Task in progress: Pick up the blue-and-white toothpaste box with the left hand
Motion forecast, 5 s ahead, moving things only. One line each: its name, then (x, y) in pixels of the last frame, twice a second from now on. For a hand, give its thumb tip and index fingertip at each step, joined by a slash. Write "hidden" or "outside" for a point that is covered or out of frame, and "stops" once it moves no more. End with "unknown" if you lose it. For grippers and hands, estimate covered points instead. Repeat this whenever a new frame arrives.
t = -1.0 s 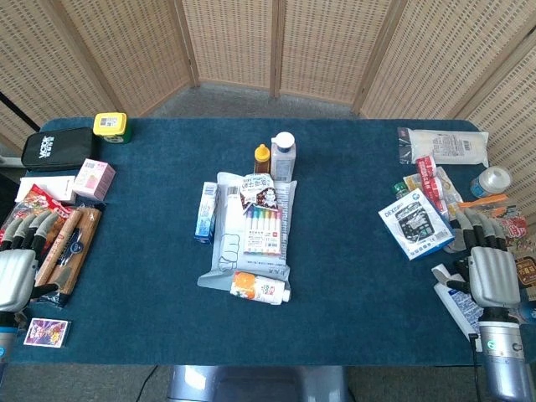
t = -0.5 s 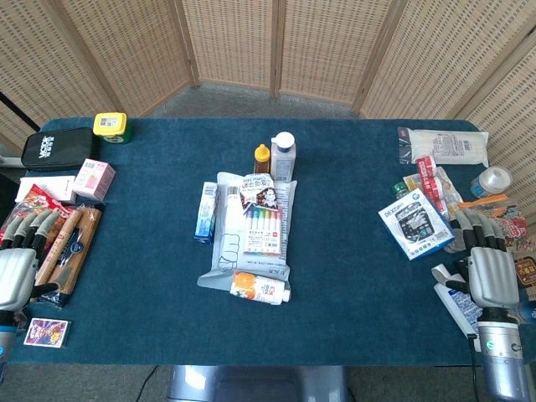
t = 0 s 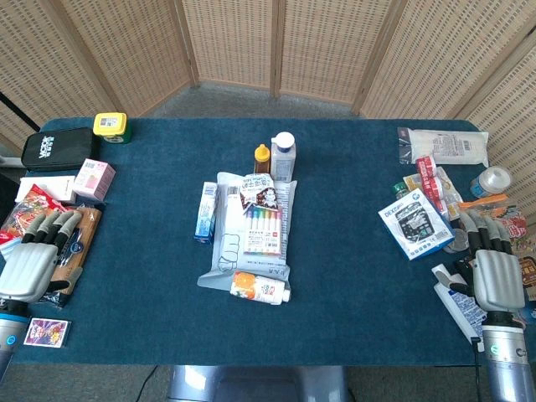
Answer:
blue-and-white toothpaste box: (207, 213) (207, 213) (207, 213) (207, 213) (207, 213) (193, 212) (190, 214) (190, 214) (190, 214) (192, 214) (189, 217)
left robot hand: (81, 269)/(80, 214) (109, 250)/(123, 203) (152, 238)/(172, 197) (185, 233)/(209, 197) (205, 232)/(228, 199) (179, 234)/(201, 202) (151, 240)/(173, 204) (155, 236)/(180, 202) (170, 233)/(198, 203) (180, 234)/(211, 205) (176, 239)/(203, 213)
right robot hand: (437, 273)/(461, 213) (444, 277)/(470, 217) (457, 281)/(488, 221) (472, 286)/(509, 226) (484, 291)/(528, 235) (479, 291)/(523, 236) (475, 289)/(517, 233) (477, 291)/(520, 235) (478, 294)/(523, 237) (483, 296)/(531, 240) (482, 295)/(530, 240)

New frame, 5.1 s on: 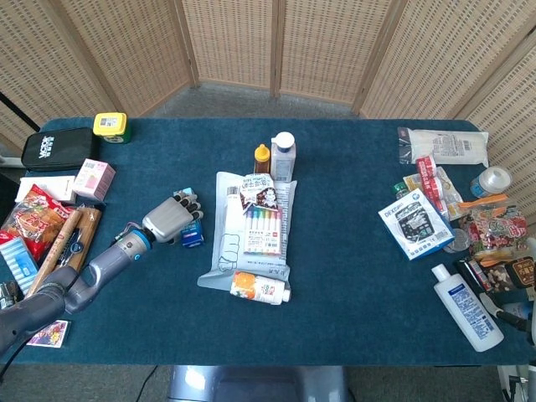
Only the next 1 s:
blue-and-white toothpaste box: (188, 218) (170, 202) (132, 174)
left robot hand: (175, 240)/(202, 214) (165, 216)/(181, 191) (125, 193)/(143, 160)
right robot hand: (482, 295)/(530, 240) (473, 293)/(518, 237) (465, 288)/(505, 235)

